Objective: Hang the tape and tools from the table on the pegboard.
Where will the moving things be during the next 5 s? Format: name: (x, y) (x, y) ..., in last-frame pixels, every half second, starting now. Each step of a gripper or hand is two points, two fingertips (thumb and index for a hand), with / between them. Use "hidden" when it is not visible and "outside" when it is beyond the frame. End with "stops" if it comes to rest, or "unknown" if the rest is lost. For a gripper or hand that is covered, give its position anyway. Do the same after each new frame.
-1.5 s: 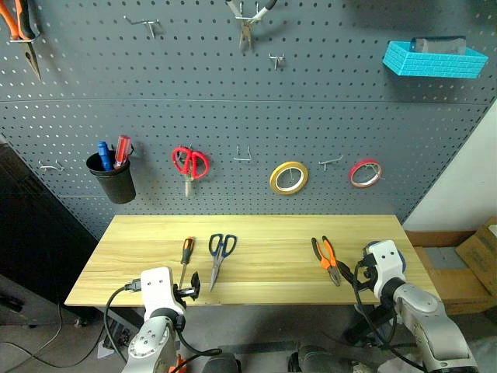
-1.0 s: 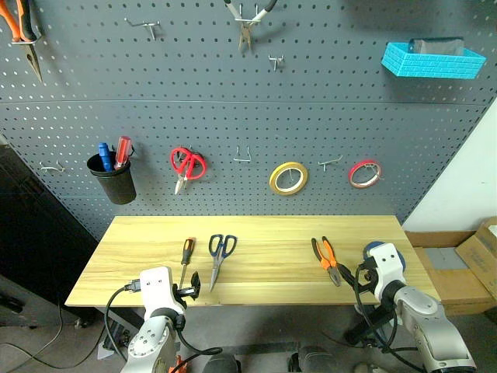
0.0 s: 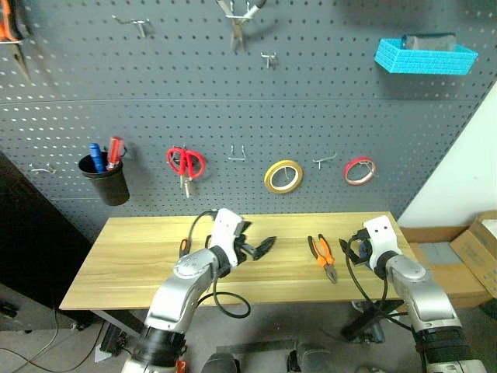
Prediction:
blue tape roll: (378, 252) (383, 241) (388, 230) (393, 221) (389, 221) (379, 223) (380, 216) (335, 188) (332, 149) (323, 146) (319, 150)
orange and black pliers: (323, 258) (322, 248) (321, 238) (321, 230) (322, 231) (321, 230) (323, 232) (310, 241) (308, 246) stops
blue-handled scissors: (216, 258) (211, 251) (205, 243) (202, 237) (203, 236) (202, 236) (203, 238) hidden hidden hidden hidden
orange and black screwdriver: (182, 263) (176, 257) (169, 251) (165, 246) (165, 246) (165, 246) (168, 248) (163, 265) (160, 272) stops
left gripper: (252, 222)/(276, 237) (269, 220)/(290, 240) (287, 218)/(303, 243) (301, 216)/(312, 246) (309, 218)/(319, 249) (309, 216)/(319, 246) (311, 207)/(323, 236) (269, 204)/(289, 228) (271, 174)/(294, 194) (269, 173)/(293, 192) (270, 169)/(294, 187)
right gripper: (339, 239)/(367, 230) (342, 232)/(369, 223) (344, 226)/(372, 216) (347, 220)/(374, 210) (363, 227)/(384, 213) (357, 230)/(377, 212) (368, 225)/(375, 218) (313, 208)/(322, 200) (314, 170)/(324, 162) (306, 168)/(315, 160) (307, 172)/(315, 162)

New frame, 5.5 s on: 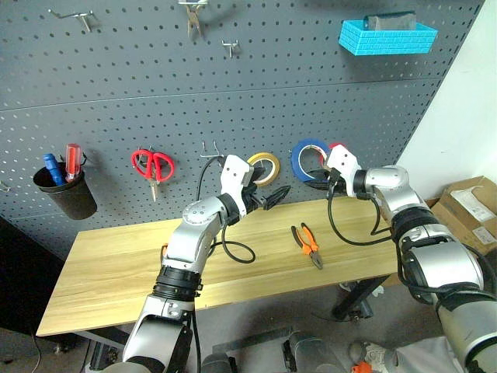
blue tape roll: (311, 160) (296, 159) (294, 157) (301, 145) (309, 137) (315, 133) (315, 133) (319, 133) (332, 139) stops
orange and black pliers: (308, 245) (308, 246) (306, 244) (311, 238) (315, 234) (319, 231) (320, 229) (250, 198) (190, 45) (214, 96) (222, 76)
blue-handled scissors: hidden hidden (199, 260) (199, 252) (200, 245) (202, 242) (202, 242) (204, 240) (212, 237) stops
orange and black screwdriver: (163, 272) (164, 273) (163, 271) (162, 262) (165, 255) (165, 252) (165, 252) (168, 250) (175, 248) stops
left gripper: (266, 169)/(290, 186) (265, 169)/(290, 186) (256, 218)/(278, 237) (252, 233)/(273, 256) (228, 246)/(248, 269) (226, 245)/(248, 267) (231, 242)/(254, 264) (217, 237)/(243, 256) (185, 161)/(220, 174) (202, 145)/(235, 161) (210, 132)/(241, 149)
right gripper: (304, 183)/(310, 172) (302, 194)/(315, 169) (308, 242)/(325, 224) (303, 232)/(318, 214) (305, 227)/(322, 215) (309, 226)/(322, 217) (310, 225)/(322, 217) (235, 202)/(253, 180) (166, 47)/(203, 14) (195, 96)/(225, 74) (202, 74)/(236, 56)
human hand: outside outside (478, 309)/(491, 340) (478, 320)/(491, 351) (481, 309)/(492, 330) (489, 301)/(495, 319) outside (490, 322)/(494, 340) (477, 305)/(481, 325) outside outside

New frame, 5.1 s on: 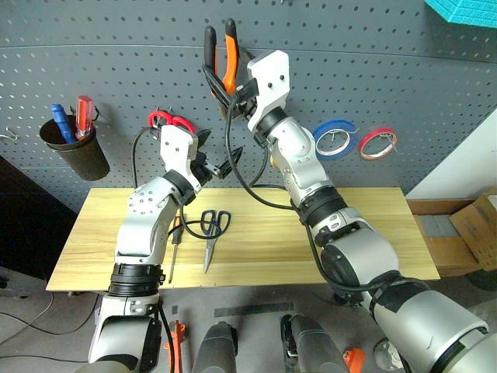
blue tape roll: (333, 140) (333, 140) (334, 141) (335, 141) (332, 140) (329, 142) (332, 143) (333, 144) (335, 148) (332, 155) (329, 156)
orange and black pliers: (223, 68) (221, 44) (231, 71) (240, 110) (234, 110) (234, 111) (238, 111) (237, 112) (243, 116) (243, 127) (241, 128)
blue-handled scissors: (214, 237) (214, 237) (215, 237) (216, 236) (213, 237) (213, 238) (215, 237) (214, 232) (206, 211) (187, 152) (184, 159)
orange and black screwdriver: (175, 248) (175, 248) (177, 247) (179, 246) hidden (177, 247) (179, 246) (179, 246) (183, 248) (184, 254) hidden
left gripper: (210, 130)/(242, 147) (210, 130)/(241, 147) (209, 133)/(240, 149) (208, 137)/(240, 153) (199, 201)/(229, 207) (195, 246)/(222, 249) (197, 248)/(214, 251) (205, 246)/(210, 246) (195, 232)/(201, 233) (178, 178)/(186, 179) (179, 184)/(186, 186)
right gripper: (203, 65)/(238, 48) (199, 35)/(239, 18) (217, 78)/(250, 65) (238, 140)/(262, 132) (248, 166)/(275, 141) (261, 278)/(269, 239) (252, 277)/(260, 239) (249, 265)/(261, 230) (251, 225)/(272, 195) (243, 192)/(269, 164) (248, 187)/(273, 162)

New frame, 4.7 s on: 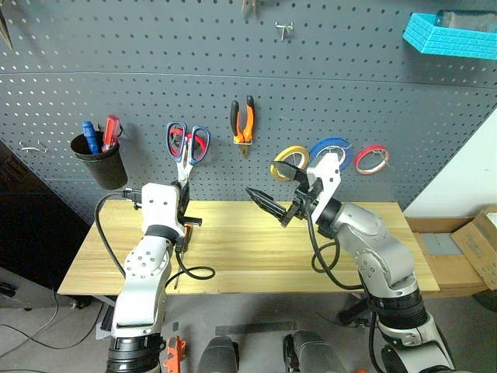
blue tape roll: (331, 155) (328, 156) (328, 156) (326, 159) (325, 160) (324, 160) (320, 158) (325, 146) (328, 139) (326, 141) (328, 146)
orange and black pliers: (242, 127) (240, 128) (240, 128) (240, 131) (240, 133) (240, 133) (233, 131) (231, 116) (228, 108) (228, 110) (236, 114)
blue-handled scissors: (186, 155) (182, 161) (189, 162) (179, 164) (177, 167) (182, 167) (179, 164) (171, 150) (166, 143) (167, 145) (174, 146)
orange and black screwdriver: (183, 255) hidden hidden hidden (181, 259) (181, 259) (176, 260) (174, 253) (172, 248) (171, 238) (131, 162)
left gripper: (179, 180)/(187, 182) (179, 187)/(186, 188) (184, 187)/(191, 188) (177, 190)/(184, 190) (174, 192)/(182, 193) (171, 195)/(189, 196) (159, 228)/(188, 229) (162, 227)/(191, 230) (168, 225)/(188, 228) (171, 215)/(180, 217) (128, 141)/(140, 143)
right gripper: (246, 188)/(271, 162) (249, 186)/(275, 162) (249, 186)/(275, 162) (250, 186)/(275, 161) (250, 185)/(275, 161) (251, 184)/(276, 160) (228, 222)/(252, 190) (215, 228)/(236, 196) (209, 229)/(230, 197) (217, 216)/(239, 187) (207, 193)/(233, 163)

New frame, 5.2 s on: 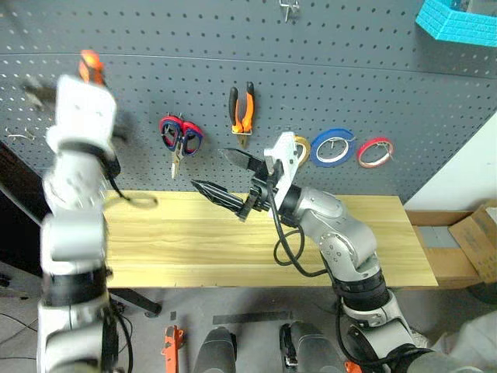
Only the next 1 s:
orange and black screwdriver: (95, 101) (66, 68) (65, 117)
left gripper: (87, 79)/(102, 81) (53, 44)/(71, 44) (47, 98)/(68, 100)
right gripper: (191, 182)/(219, 150) (181, 146)/(214, 118) (194, 153)/(224, 125)

